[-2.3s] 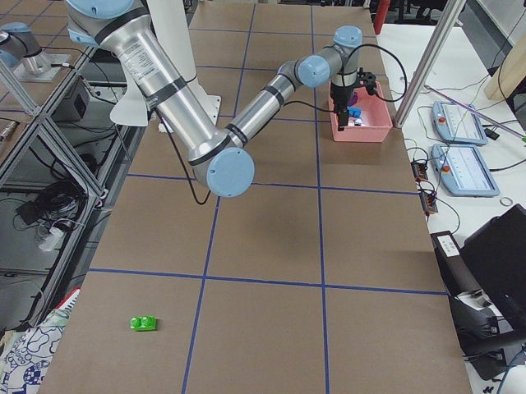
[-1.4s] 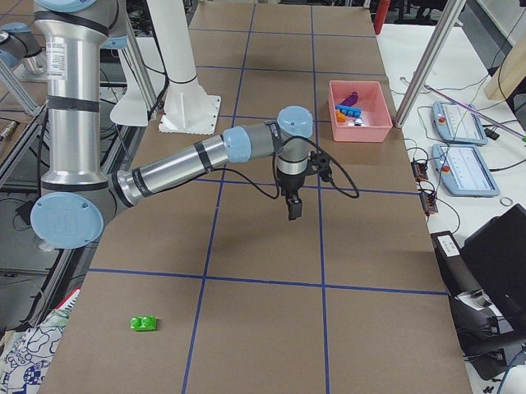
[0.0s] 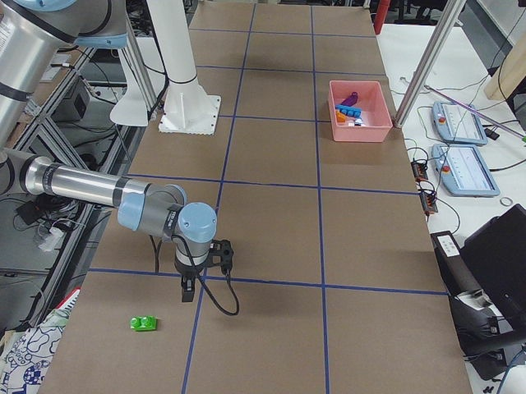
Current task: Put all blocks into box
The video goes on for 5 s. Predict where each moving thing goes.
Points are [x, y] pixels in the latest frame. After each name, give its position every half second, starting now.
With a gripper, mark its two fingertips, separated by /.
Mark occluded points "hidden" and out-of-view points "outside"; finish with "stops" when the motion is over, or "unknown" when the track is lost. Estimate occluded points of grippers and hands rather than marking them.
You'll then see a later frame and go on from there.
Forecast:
robot's right gripper: [187, 267]/[186, 296] [168, 294]/[166, 324] [150, 306]/[146, 337] [148, 315]/[142, 346] [153, 310]/[147, 341] [156, 307]/[149, 337] [156, 307]/[150, 337] [158, 306]/[153, 336] [158, 307]/[154, 336] [154, 308]/[151, 337] [150, 313]/[148, 332]

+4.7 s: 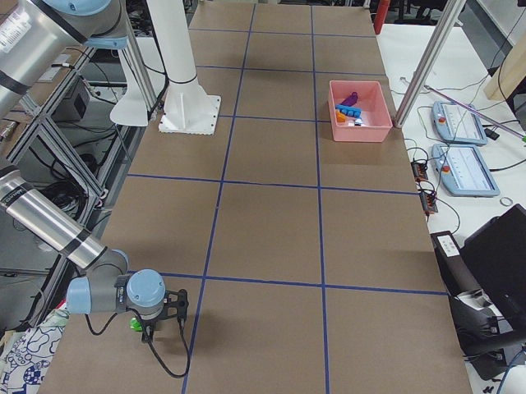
green block: [144, 323] [144, 323] [142, 327] [162, 317] [201, 295] [260, 258] [308, 203] [330, 140] [342, 111] [347, 110] [351, 110]
robot's right gripper: [152, 309]/[150, 336] [149, 314]/[148, 331] [145, 319]/[145, 330] [153, 317]/[154, 327] [192, 291]/[195, 301] [263, 254]/[267, 262] [321, 195]/[325, 203] [335, 130]/[338, 137] [348, 90]/[349, 95] [354, 86]/[355, 91] [351, 93]/[352, 98]

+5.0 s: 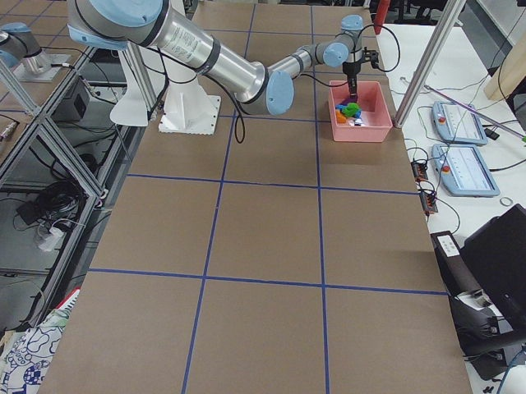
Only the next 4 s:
robot's right gripper: [351, 93]/[352, 98] [353, 89]/[355, 101] [355, 94]/[359, 107] [349, 123]/[356, 140] [321, 172]/[330, 192] [277, 218]/[282, 242] [259, 233]/[263, 259] stops

